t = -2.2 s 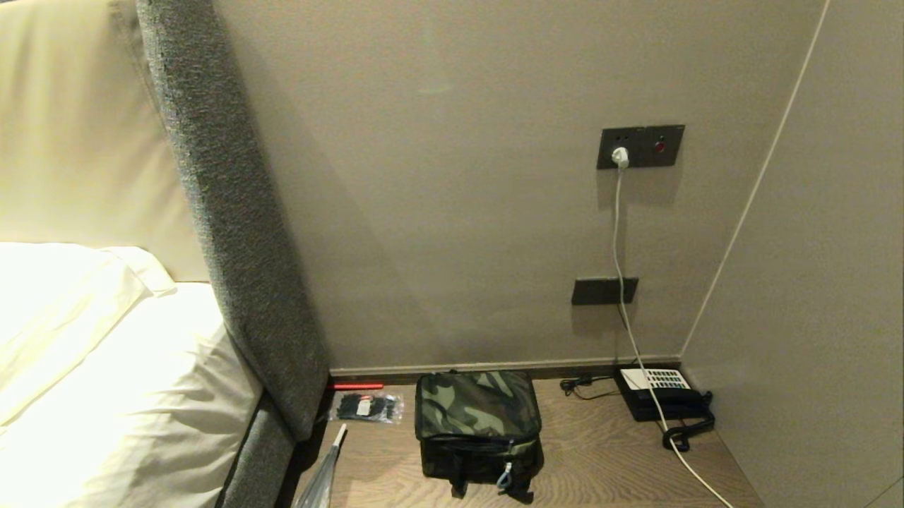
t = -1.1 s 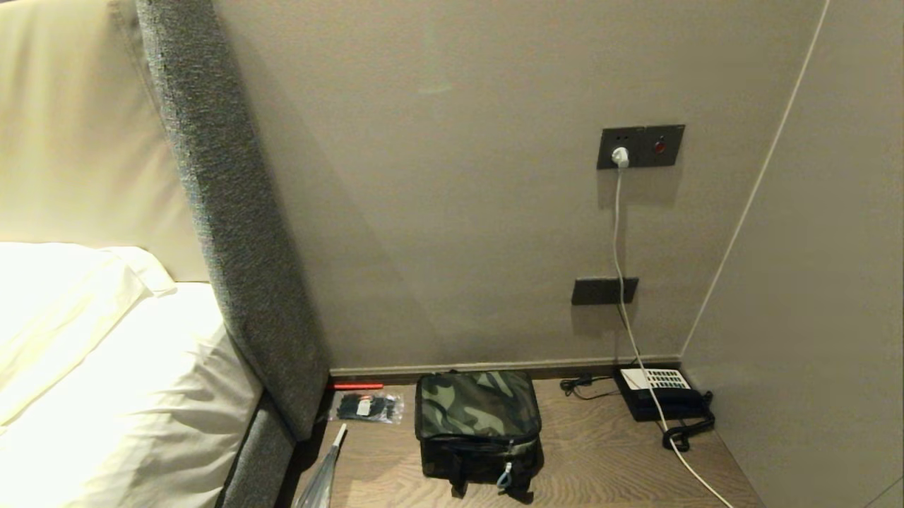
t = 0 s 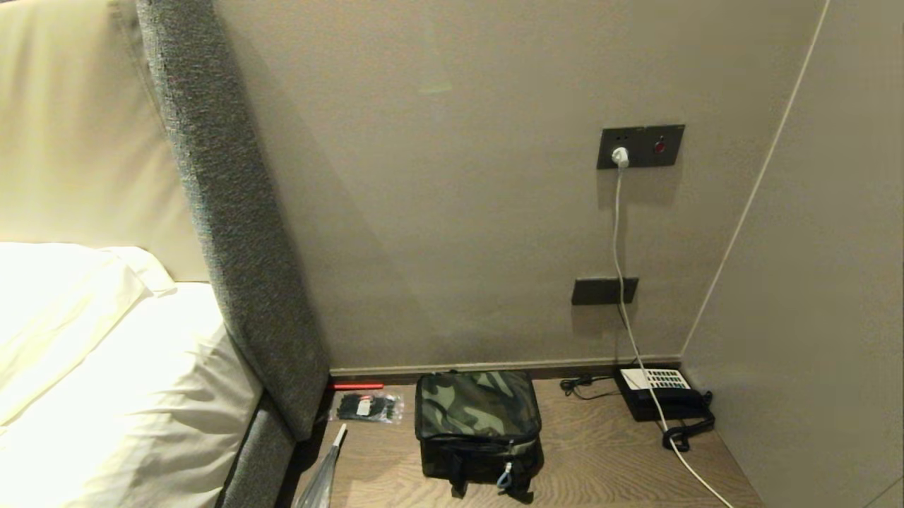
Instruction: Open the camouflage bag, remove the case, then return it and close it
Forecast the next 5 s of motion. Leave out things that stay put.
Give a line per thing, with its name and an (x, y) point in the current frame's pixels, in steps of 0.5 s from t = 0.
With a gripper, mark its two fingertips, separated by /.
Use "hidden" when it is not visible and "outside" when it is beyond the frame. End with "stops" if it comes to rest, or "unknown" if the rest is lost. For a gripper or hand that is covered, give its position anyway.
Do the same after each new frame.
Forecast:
camouflage bag: (479, 426) (479, 418) (477, 398) (477, 377) (478, 357) (479, 337) (479, 316) (480, 296) (482, 279) (483, 265) (483, 258)

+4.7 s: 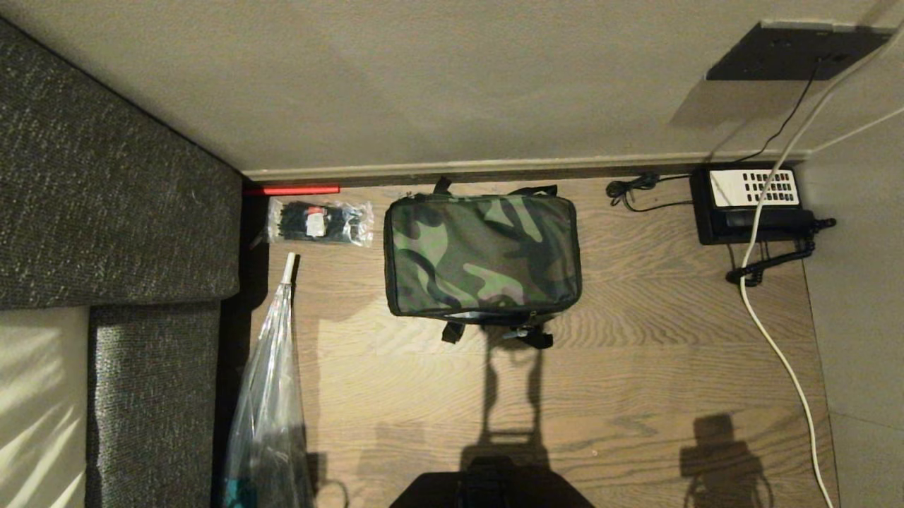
robot's right gripper: outside outside outside (659, 364)/(660, 364) (539, 347)/(568, 346) (507, 341)/(548, 343) (494, 330)/(540, 332) (501, 333)/(533, 335) (518, 335)/(518, 335) (515, 334)/(524, 333) (509, 339)/(544, 331)

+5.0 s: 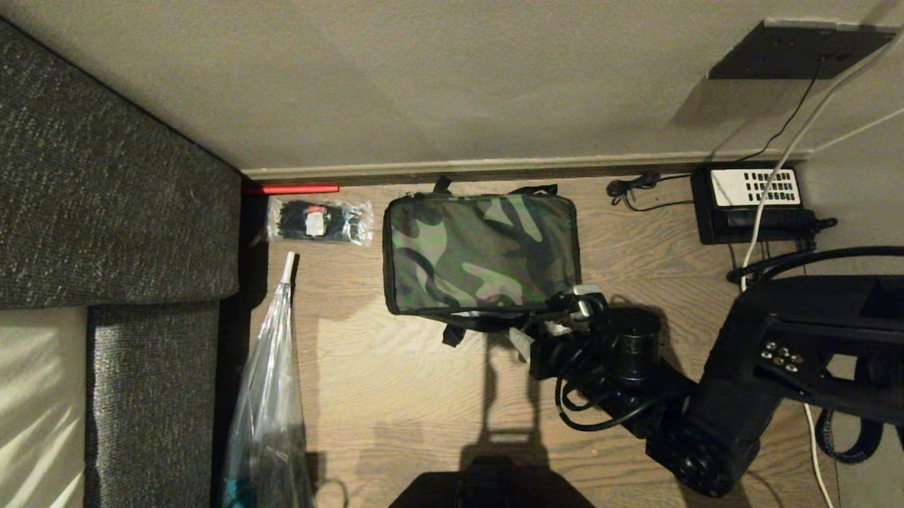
robot's right gripper: (509, 339)/(544, 331) (508, 371)/(548, 353) (484, 363)/(526, 350) (480, 346)/(524, 336) (480, 339)/(525, 328) (489, 341)/(535, 327) (496, 343)/(541, 326) (501, 361)/(545, 340) (498, 357)/(541, 334) (498, 342)/(544, 323) (496, 325)/(542, 317)

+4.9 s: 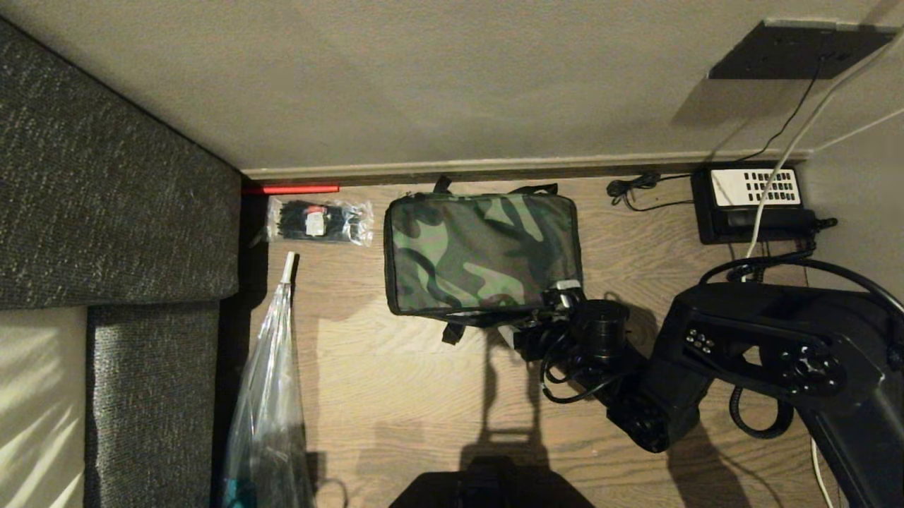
robot's right gripper: (496, 327)/(542, 318) (492, 308)/(538, 307) (496, 330)/(543, 325) (504, 360)/(549, 343) (495, 355)/(540, 347) (484, 339)/(527, 332) (489, 334)/(532, 322) (495, 327)/(538, 315) (497, 329)/(539, 315) (495, 339)/(534, 323) (501, 347)/(539, 327)

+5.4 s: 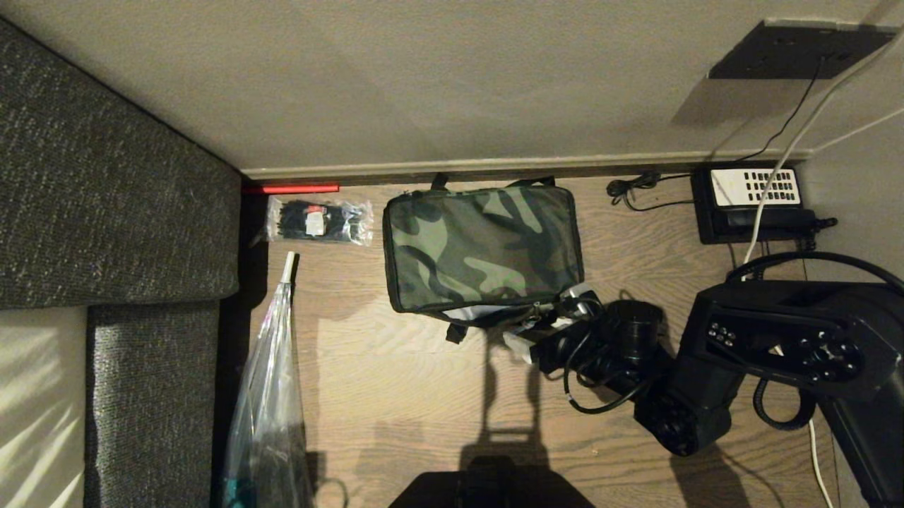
robot's right gripper: (503, 344)/(541, 323) (510, 332)/(534, 320) (522, 327)/(524, 326) (523, 336)/(525, 335) (525, 333)/(526, 333) (536, 329)/(538, 328) (549, 326)/(551, 325) (563, 328)/(565, 328) (576, 323)/(577, 322) (590, 321)/(591, 321) (598, 315)/(599, 314)

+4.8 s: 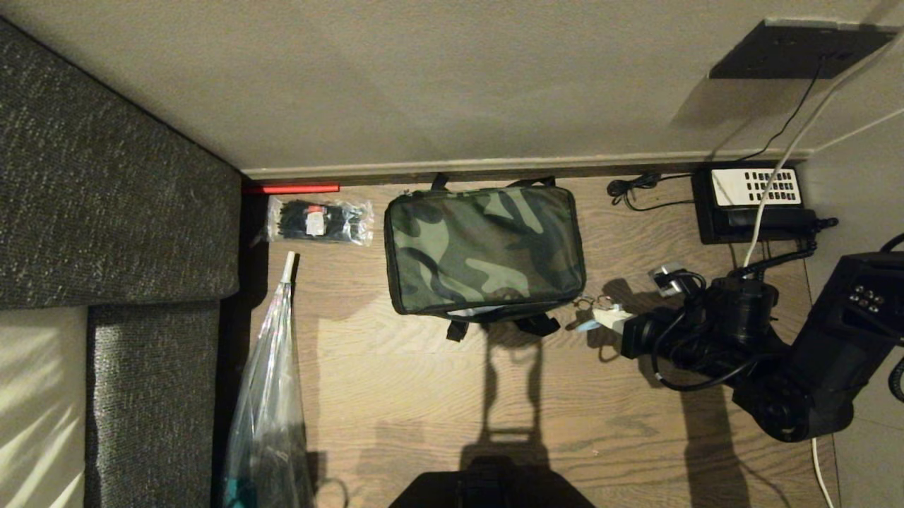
robot's right gripper: (595, 319)/(597, 318) (600, 308)/(602, 307) (599, 291)/(600, 291) (596, 279)/(598, 279) (595, 270)/(597, 270) (595, 261)/(597, 261) (594, 244)/(595, 244) (588, 232)/(590, 231) (586, 219)/(587, 219) (588, 202)/(589, 201) (585, 195)/(587, 195)

